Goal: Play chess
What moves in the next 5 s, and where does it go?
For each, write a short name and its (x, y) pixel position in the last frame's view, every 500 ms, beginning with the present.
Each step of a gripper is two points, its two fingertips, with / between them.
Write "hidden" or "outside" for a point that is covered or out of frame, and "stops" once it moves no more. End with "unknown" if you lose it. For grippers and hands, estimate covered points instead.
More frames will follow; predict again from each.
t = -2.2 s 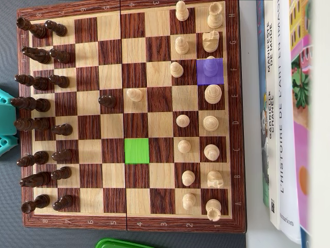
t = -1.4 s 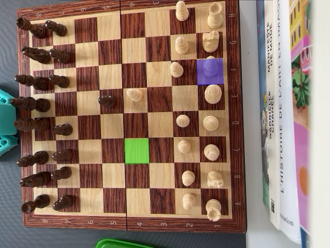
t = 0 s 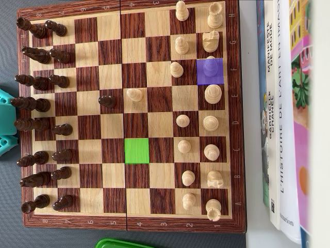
gripper: outside outside outside outside (99, 21)/(102, 40) (147, 33)/(149, 47) (181, 38)/(184, 58) (203, 37)/(206, 55) (211, 45)/(214, 61) (220, 51)/(222, 67) (218, 55)/(221, 70)

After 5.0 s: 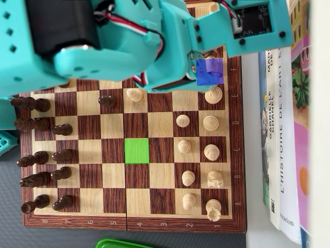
white chess bishop: (210, 67) (210, 67) (210, 67) (210, 67) (210, 67) (211, 64) (212, 57) (204, 55) (191, 56) hidden hidden
gripper: (218, 55)/(221, 70) (218, 54)/(220, 69) (218, 52)/(220, 68) (214, 57)/(216, 71) (217, 55)/(219, 69) (216, 55)/(217, 61) (218, 53)/(218, 59) (211, 47)/(212, 54) (184, 55)/(185, 62) (156, 100)/(156, 107) (141, 129)/(140, 136)

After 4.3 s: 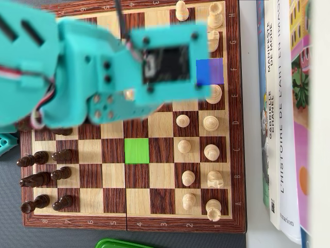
gripper: (166, 81)/(166, 88) (144, 121)/(143, 128) (135, 140)/(133, 146) (132, 143)/(131, 149) (137, 152)/(136, 157) (138, 151)/(137, 157) (135, 144)/(134, 150) (135, 144)/(134, 150) (135, 144)/(133, 155) (135, 146)/(133, 158) (118, 137)/(116, 153)

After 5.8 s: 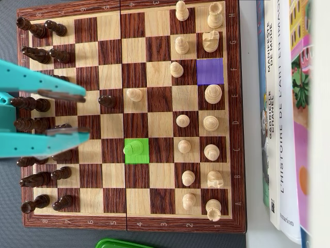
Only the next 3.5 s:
gripper: (97, 102)/(98, 120) (78, 100)/(78, 119) (57, 97)/(56, 118) outside outside outside outside outside

